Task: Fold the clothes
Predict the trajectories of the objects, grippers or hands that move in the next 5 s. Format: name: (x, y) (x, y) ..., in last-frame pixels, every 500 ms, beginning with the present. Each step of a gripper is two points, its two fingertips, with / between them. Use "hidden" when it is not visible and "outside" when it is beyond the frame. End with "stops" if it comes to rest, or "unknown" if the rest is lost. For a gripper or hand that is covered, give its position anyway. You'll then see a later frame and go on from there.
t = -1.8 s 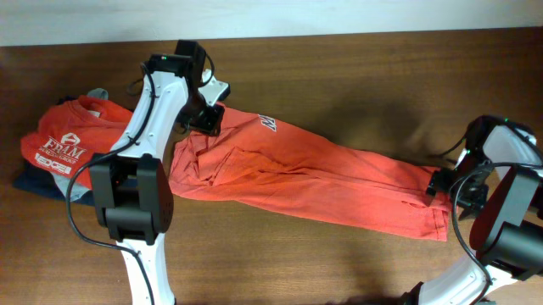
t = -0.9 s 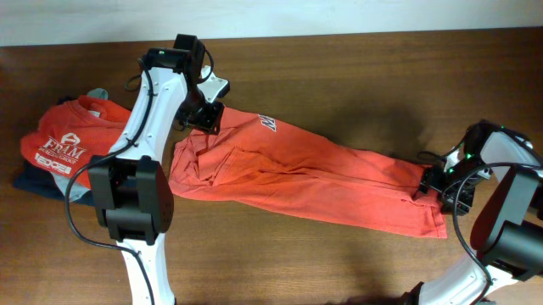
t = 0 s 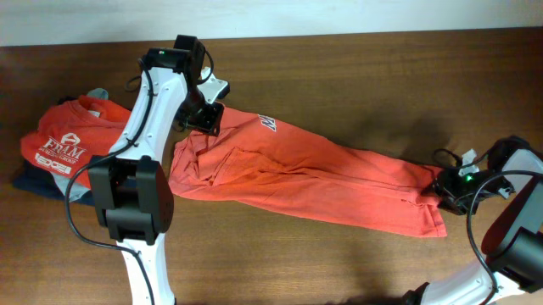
red T-shirt with McKinney Boyd lettering: (297, 174) (316, 169) (341, 168) (311, 166) (306, 166) stops
robot's left gripper: (205, 131)/(218, 135) (199, 118)/(212, 122) (189, 90)/(204, 95) (189, 92)/(204, 97) (188, 93)/(205, 98) (249, 110)/(263, 117) (291, 159)/(307, 167) (300, 170)/(302, 171) (292, 190)/(292, 190) (263, 179)/(277, 185) (215, 146)/(240, 144)
robot's right gripper: (421, 194)/(432, 204) (455, 184)/(456, 185) (450, 162)/(451, 163) (338, 136)/(344, 136) (335, 140)/(359, 143) (372, 134)/(403, 145) (414, 139)/(441, 156) stops

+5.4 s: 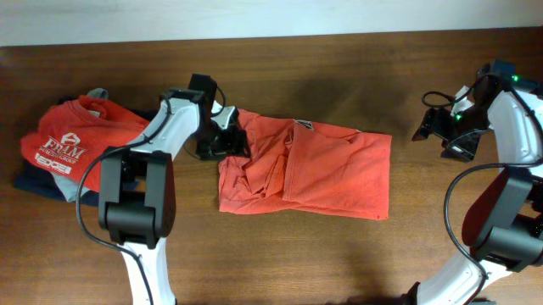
red T-shirt with McKinney Boyd lettering: (305, 169) (301, 168) (280, 165) (289, 167) (293, 167) (293, 165) (300, 180) (296, 177) (295, 176) (300, 173) (300, 173)
robot's left gripper: (228, 159)/(251, 157) (258, 169)/(259, 169) (225, 129)/(226, 128) (306, 154)/(308, 154) (301, 153)/(316, 161) (266, 133)/(267, 133) (314, 196)/(314, 196) (285, 141)/(285, 141) (322, 156)/(322, 156) (321, 118)/(331, 127) (228, 77)/(251, 85)
robot's right gripper: (413, 139)/(440, 154) (413, 139)/(440, 155) (413, 139)/(440, 155) (413, 139)/(440, 155) (413, 139)/(440, 155) (413, 140)/(440, 156) (413, 140)/(440, 156) (413, 140)/(440, 155) (413, 140)/(440, 155) (413, 140)/(440, 156) (403, 138)/(427, 153)

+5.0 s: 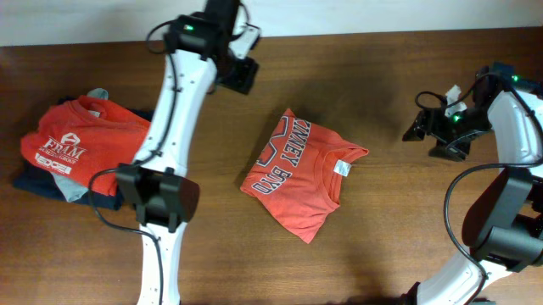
red T-shirt with McKinney Boyd lettering: (300, 173) (300, 173) (300, 173) (301, 173) (305, 177) (212, 125) (120, 119) (98, 139) stops
robot's left gripper: (228, 77)/(251, 85) (218, 90)/(246, 98) (253, 127)/(277, 133) (270, 154)/(293, 159) (289, 162)/(290, 162) (209, 99)/(212, 99) (80, 131)/(84, 129) (29, 167)/(59, 147) (103, 91)/(131, 94) (119, 105)/(173, 123) (119, 105)/(173, 122)
robot's right gripper: (403, 138)/(427, 153) (364, 123)/(387, 126) (350, 143)/(364, 145) (353, 143)/(366, 144) (353, 143)/(366, 144) (353, 145)/(367, 147) (353, 146)/(367, 147) (352, 148)/(370, 150) (360, 102)/(387, 104) (410, 132)/(467, 128) (420, 144)/(480, 138)

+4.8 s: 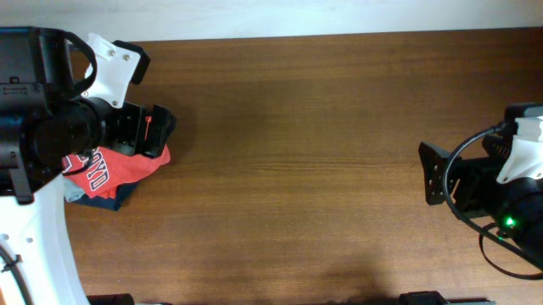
robot's left gripper: (119, 105)/(173, 122) (119, 105)/(173, 122) (119, 105)/(173, 122) (119, 105)/(173, 122) (119, 105)/(173, 122) (119, 105)/(173, 122) (125, 72)/(181, 97) (159, 169)/(205, 192) (174, 196)/(215, 215) stops
robot's right gripper: (420, 144)/(481, 138) (426, 150)/(488, 147) (397, 196)/(446, 196) (375, 209)/(417, 207) stops

